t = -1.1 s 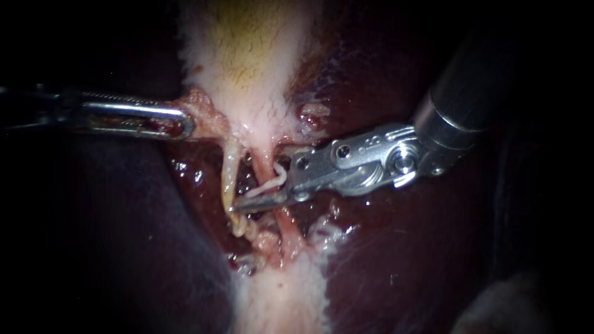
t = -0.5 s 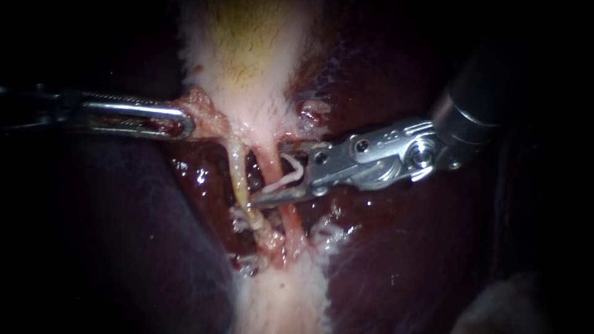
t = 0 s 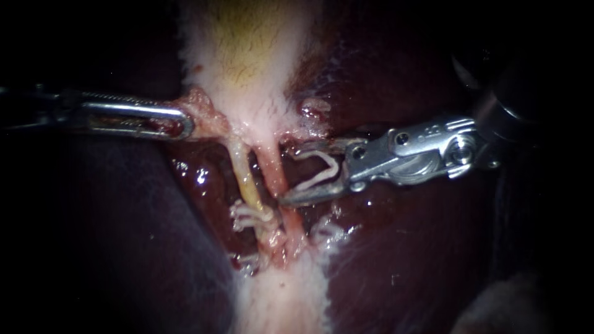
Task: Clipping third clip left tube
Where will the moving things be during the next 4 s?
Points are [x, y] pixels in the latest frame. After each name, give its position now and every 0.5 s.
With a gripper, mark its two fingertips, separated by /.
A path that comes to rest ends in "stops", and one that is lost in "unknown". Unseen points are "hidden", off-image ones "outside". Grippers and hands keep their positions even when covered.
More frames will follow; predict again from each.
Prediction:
white surgical clip: [316, 172] [329, 178] [298, 182] [286, 174] [267, 170] [251, 173] [241, 167] stops
right gripper: [278, 200]/[288, 148] [291, 210]/[297, 157] [258, 214]/[266, 161] [249, 204]/[258, 154] [231, 198]/[242, 151] [216, 204]/[224, 154] [201, 196]/[208, 150] [200, 195]/[207, 151] [199, 189]/[202, 164]

